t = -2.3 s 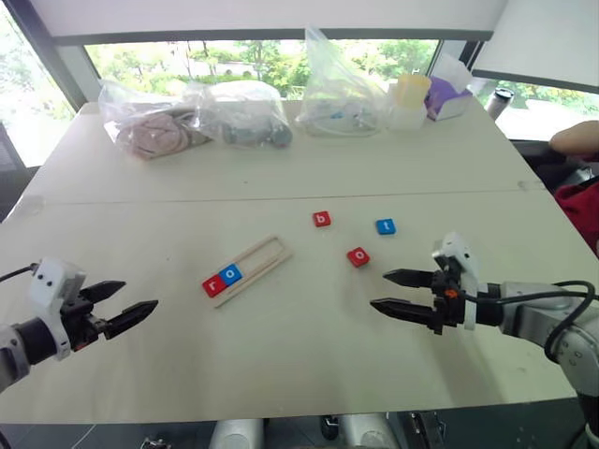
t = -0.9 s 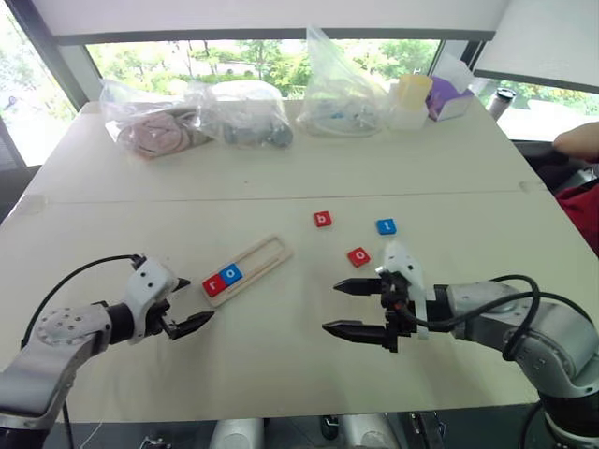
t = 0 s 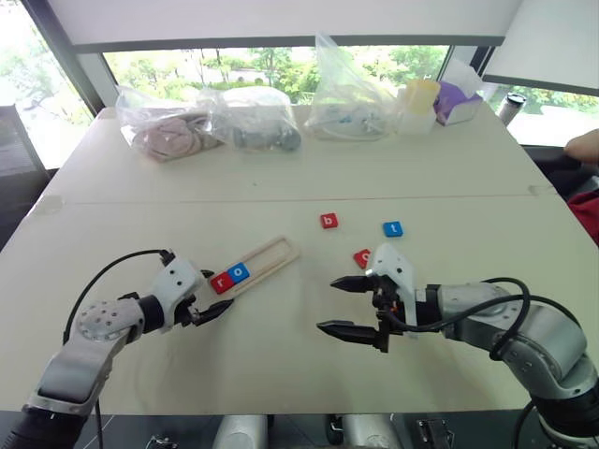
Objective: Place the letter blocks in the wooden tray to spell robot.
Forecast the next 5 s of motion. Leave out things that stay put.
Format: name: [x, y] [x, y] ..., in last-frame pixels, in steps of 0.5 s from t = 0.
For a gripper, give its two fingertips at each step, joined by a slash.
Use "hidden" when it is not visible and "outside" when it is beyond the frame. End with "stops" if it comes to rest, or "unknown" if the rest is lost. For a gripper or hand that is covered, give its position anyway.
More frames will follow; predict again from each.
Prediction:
wooden tray: [255, 268] [269, 275] [280, 278] [274, 279] [268, 279] stops
red letter r block: [222, 283] [233, 277] [243, 275] [238, 274] [233, 273] stops
blue letter o block: [239, 273] [251, 274] [261, 275] [257, 274] stops
red letter b block: [328, 221] [327, 220] [325, 220] [318, 220] [313, 218] [317, 217] [379, 270] [377, 276] [378, 277] [345, 275] [295, 271]
red letter o block: [364, 258] [363, 258] [361, 258] [354, 257] [349, 256] [351, 255] [349, 255] [347, 255] [348, 255] hidden hidden
blue letter t block: [392, 229] [391, 229] [389, 228] [382, 226] [376, 225] stops
left gripper: [214, 272]/[234, 299] [231, 264]/[238, 297] [244, 262]/[244, 299] [225, 256]/[225, 296] [198, 247]/[208, 285] [207, 239]/[222, 277] [244, 239]/[254, 280] [250, 241]/[260, 281] [261, 257]/[266, 304] [238, 265]/[246, 311] [199, 269]/[211, 310]
right gripper: [329, 284]/[316, 325] [343, 277]/[326, 314] [350, 259]/[327, 290] [322, 221]/[303, 246] [309, 206]/[301, 226] [310, 208]/[311, 226] [379, 257]/[369, 273] [382, 257]/[361, 276] [386, 262]/[366, 290] [353, 262]/[339, 290] [301, 261]/[295, 282]

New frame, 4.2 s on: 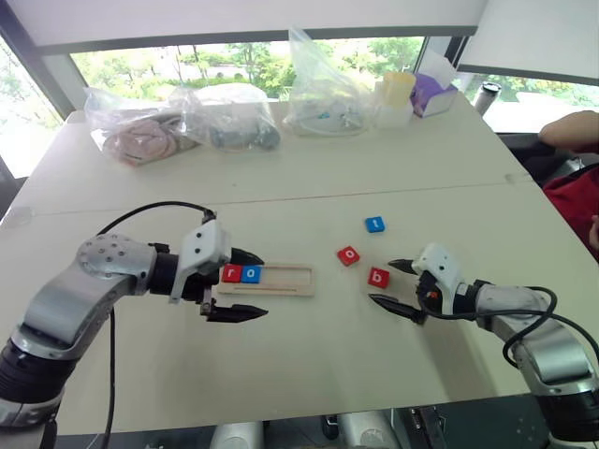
wooden tray: [267, 280] [267, 279] [268, 279] [270, 276] [270, 272] [271, 267] stops
red letter b block: [378, 278] [328, 274] [279, 269] [273, 272] [273, 268] [273, 262] [272, 261] [271, 260] [271, 261] stops
left gripper: [265, 263]/[269, 311] [225, 267]/[234, 311] [185, 270]/[199, 310] [195, 277]/[210, 318] [197, 273]/[213, 313] [201, 275]/[217, 314] [202, 274]/[218, 313] [203, 274]/[219, 312] [203, 273]/[219, 311] [203, 272]/[220, 311] [212, 268]/[227, 308]
right gripper: [387, 263]/[368, 295] [336, 261]/[324, 287] [284, 260]/[280, 280] [279, 261]/[274, 285] [275, 254]/[270, 293] [275, 245]/[270, 283] [275, 238]/[268, 276] [275, 235]/[270, 272] [287, 220]/[285, 259] [281, 220]/[276, 258] [323, 199]/[308, 233]

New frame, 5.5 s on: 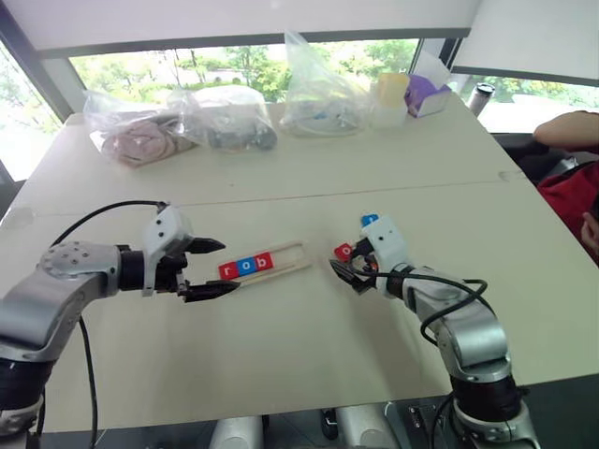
red letter o block: [344, 253] [351, 255] [365, 263] [371, 270] [372, 270] [345, 257] [293, 246] [279, 256] [279, 254] [282, 255] [277, 243]
left gripper: [226, 246]/[241, 283] [224, 252]/[238, 289] [230, 254]/[243, 291] [233, 251]/[244, 289] [226, 256]/[238, 294] [221, 262]/[234, 300] [218, 265]/[231, 303] [214, 269]/[231, 307] [214, 269]/[232, 307] [215, 265]/[233, 301] [233, 232]/[252, 269]
right gripper: [351, 251]/[329, 260] [351, 249]/[338, 259] [358, 250]/[348, 264] [371, 254]/[357, 277] [378, 257]/[371, 286] [343, 248]/[341, 268] [290, 236]/[291, 257] [275, 246]/[279, 267] [275, 245]/[279, 266] [271, 230]/[278, 268] [367, 201]/[338, 215]

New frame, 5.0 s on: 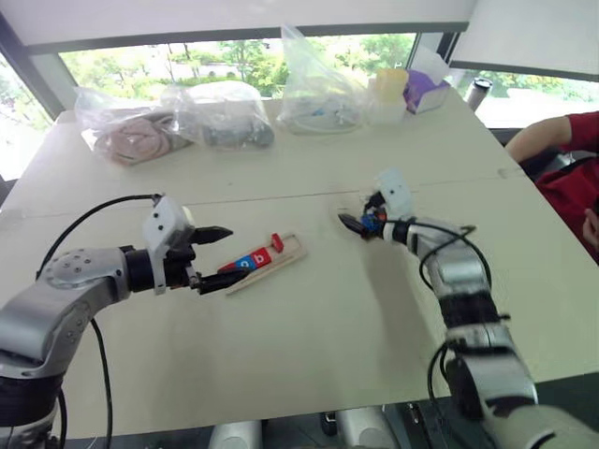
red letter o block: [277, 243] [274, 243] [279, 242] [277, 234] [277, 246] [281, 248] [288, 244] [289, 244] [289, 244] [283, 246] [275, 250]
left gripper: [233, 232]/[252, 269] [212, 234]/[227, 268] [209, 252]/[227, 285] [209, 249]/[227, 283] [213, 249]/[232, 283] [214, 249]/[234, 284] [215, 250]/[233, 284] [216, 250]/[234, 284] [216, 252]/[235, 286] [216, 252]/[235, 285] [219, 247]/[237, 282]
right gripper: [367, 201]/[338, 215] [327, 192]/[299, 220] [289, 232]/[269, 248] [288, 228]/[276, 244] [286, 250]/[276, 257] [294, 247]/[275, 256] [308, 232]/[279, 247] [309, 210]/[284, 236] [313, 199]/[290, 230] [312, 209]/[292, 242] [320, 212]/[300, 245]

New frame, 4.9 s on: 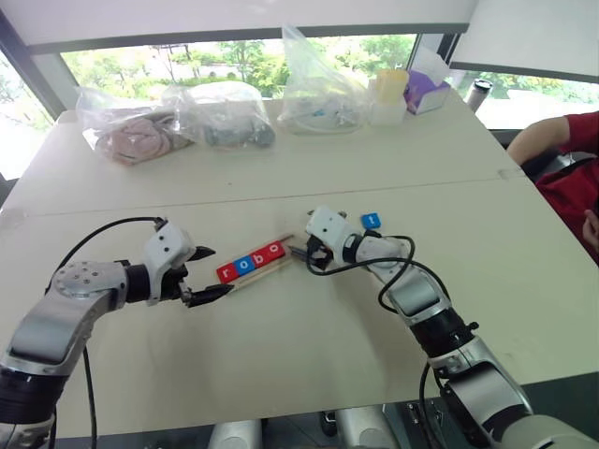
blue letter t block: [371, 221] [369, 221] [368, 220] [369, 221] [349, 257] [345, 266] [340, 265] [338, 262] [307, 248] [291, 243] [288, 241]
left gripper: [216, 252]/[235, 285] [232, 231]/[247, 268] [232, 233]/[247, 271] [227, 240]/[243, 277] [235, 236]/[249, 273] [236, 243]/[248, 281] [226, 262]/[237, 302] [219, 270]/[233, 310] [215, 271]/[230, 309] [210, 271]/[227, 309] [207, 272]/[226, 310]
right gripper: [308, 213]/[288, 247] [368, 208]/[345, 236] [375, 202]/[353, 225] [364, 204]/[352, 222] [349, 237]/[338, 247] [373, 208]/[346, 229] [361, 239]/[347, 267] [341, 250]/[335, 270] [305, 238]/[305, 257] [287, 233]/[291, 253] [281, 229]/[287, 255]

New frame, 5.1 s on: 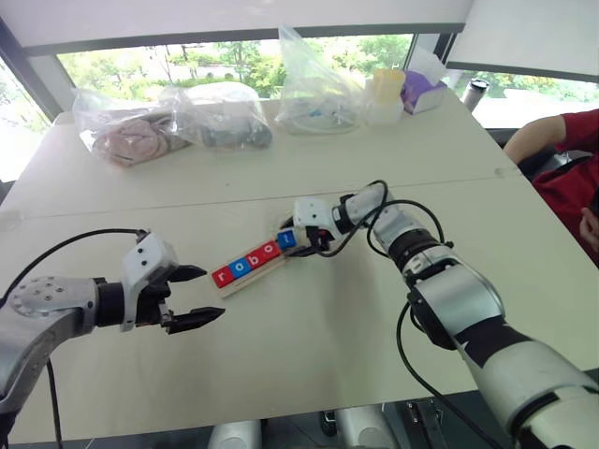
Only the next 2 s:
right gripper: [280, 227]/[285, 255] [286, 212]/[291, 250] [292, 235]/[291, 268] [285, 231]/[284, 264] [278, 230]/[278, 264]

